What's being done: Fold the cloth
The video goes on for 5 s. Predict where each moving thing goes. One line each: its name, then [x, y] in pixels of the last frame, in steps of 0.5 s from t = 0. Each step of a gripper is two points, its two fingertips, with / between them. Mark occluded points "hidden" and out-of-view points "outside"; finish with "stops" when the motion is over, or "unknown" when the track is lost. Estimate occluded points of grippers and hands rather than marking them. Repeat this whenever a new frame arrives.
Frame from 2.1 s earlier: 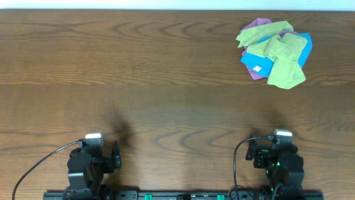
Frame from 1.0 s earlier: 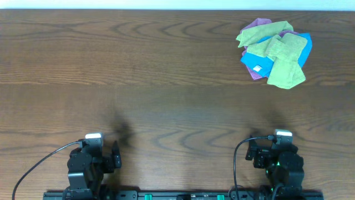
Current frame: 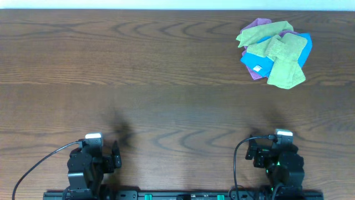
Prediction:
light green cloth: [282, 58] [282, 58] [282, 58] [282, 58] [282, 58] [281, 57] [279, 50] [275, 34] [250, 54] [202, 91] [177, 97]
robot's left gripper: [87, 144]/[115, 143] [87, 144]/[115, 143] [87, 144]/[115, 143] [87, 144]/[115, 143] [87, 144]/[115, 143] [87, 144]/[115, 143] [87, 144]/[115, 143] [87, 144]/[115, 143] [87, 144]/[115, 143] [86, 144]/[114, 143] [80, 145]/[109, 143]
robot's right gripper: [251, 136]/[280, 139] [260, 118]/[291, 124] [262, 88]/[293, 95] [268, 54]/[296, 64] [274, 34]/[299, 45] [271, 39]/[289, 46] [277, 42]/[277, 42] [285, 18]/[287, 18] [252, 38]/[252, 38] [195, 84]/[195, 84] [165, 75]/[175, 69]

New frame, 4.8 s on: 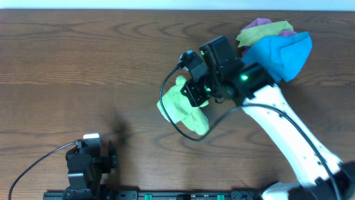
light green cloth: [184, 106] [168, 84] [166, 81] [166, 81] [166, 81] [175, 79] [201, 69] [204, 72] stops
robot's left gripper: [81, 145]/[109, 143] [89, 142]/[117, 143] [105, 136]/[131, 143] [113, 137]/[137, 146] [118, 137]/[142, 148] [117, 127]/[140, 136] [123, 121]/[142, 123] [130, 111]/[145, 109] [158, 101]/[174, 97] [166, 83]/[181, 78] [161, 79]/[177, 72]
robot's right gripper: [181, 91]/[181, 91] [171, 68]/[195, 58] [179, 82]/[198, 77] [177, 88]/[191, 87] [179, 87]/[187, 87] [193, 78]/[193, 78] [221, 52]/[237, 50] [222, 71]/[244, 69] [226, 78]/[246, 80] [224, 78]/[242, 79] [223, 77]/[241, 79]

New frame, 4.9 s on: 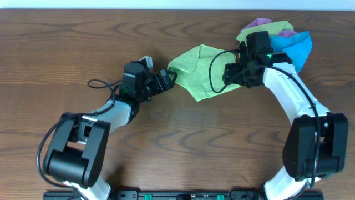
light green cloth: [204, 72] [204, 72] [204, 72] [204, 72] [198, 72] stops
robot's left gripper: [160, 81]/[177, 74] [163, 75]/[179, 68] [170, 80]/[182, 74] [173, 73]/[174, 73] [166, 53]/[166, 53] [150, 55]/[158, 52] [146, 71]/[162, 64] [160, 90]/[176, 82] [170, 99]/[185, 92] [177, 97]/[177, 97] [174, 97]/[174, 97]
robot's right gripper: [223, 77]/[241, 79] [223, 77]/[241, 79] [222, 77]/[240, 79] [221, 79]/[238, 81] [221, 84]/[238, 86] [216, 94]/[234, 97] [227, 88]/[246, 92] [227, 84]/[246, 89] [227, 85]/[246, 90] [226, 85]/[244, 90] [225, 82]/[241, 86]

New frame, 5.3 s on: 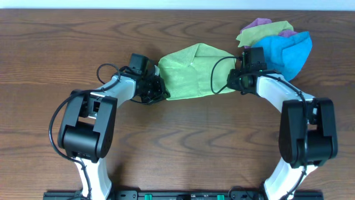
light green cloth: [196, 72] [195, 77] [197, 75] [196, 66] [191, 46] [188, 62] [187, 80] [187, 84] [187, 81] [188, 78] [188, 77]
robot's left gripper: [169, 96]/[170, 96] [162, 101]/[162, 100] [159, 97]/[159, 97] [160, 67]/[160, 66] [153, 36]/[154, 35] [151, 65]/[151, 65] [149, 91]/[150, 91] [152, 117]/[153, 117] [154, 88]/[154, 88] [155, 75]/[155, 75] [155, 71]/[155, 71]
robot's right gripper: [230, 81]/[235, 83] [229, 95]/[229, 95] [233, 91]/[233, 91] [232, 58]/[232, 58] [232, 33]/[232, 33] [229, 59]/[229, 59] [227, 85]/[227, 85] [225, 113]/[225, 113] [224, 81]/[224, 81] [221, 73]/[221, 73] [221, 71]/[221, 71]

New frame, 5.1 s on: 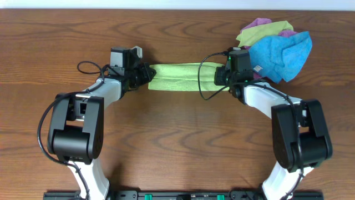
light green cloth: [188, 77] [188, 77] [188, 77] [188, 77] [188, 77] [188, 76] [188, 75] [187, 75] [181, 75] [173, 75] [164, 76]
robot's left gripper: [155, 72]/[155, 72] [145, 68]/[159, 62] [159, 58]/[159, 57] [162, 71]/[163, 71] [158, 75]/[158, 75] [157, 77]/[157, 77] [157, 77]/[157, 77] [157, 76]/[158, 76] [154, 75]/[154, 75] [152, 73]/[153, 73] [152, 73]/[152, 73]
robot's right gripper: [221, 71]/[221, 71] [216, 70]/[228, 71] [223, 67]/[246, 76] [229, 77]/[245, 92] [221, 78]/[233, 93] [212, 75]/[221, 87] [216, 74]/[220, 78] [217, 75]/[217, 75] [195, 63]/[195, 63] [176, 63]/[176, 63] [163, 68]/[163, 68]

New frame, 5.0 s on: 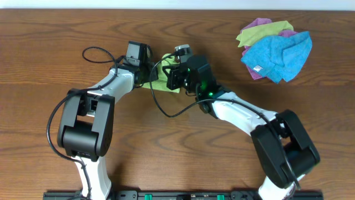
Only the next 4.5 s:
light green cloth: [164, 76] [162, 76] [160, 76] [159, 76] [159, 76] [159, 76] [159, 76] [159, 76] [160, 75] [156, 68]
robot's left gripper: [152, 73]/[152, 73] [139, 63]/[140, 63] [129, 59]/[130, 59] [118, 58]/[119, 57] [101, 63]/[121, 54] [109, 70]/[129, 59] [127, 84]/[146, 72] [133, 92]/[148, 78] [142, 86]/[155, 72] [150, 75]/[150, 74]
robot's right gripper: [163, 68]/[163, 68] [162, 70]/[162, 70] [151, 73]/[151, 73] [137, 85]/[147, 79] [146, 78]/[162, 70] [202, 74]/[226, 67] [234, 113]/[259, 111] [234, 125]/[257, 128] stops

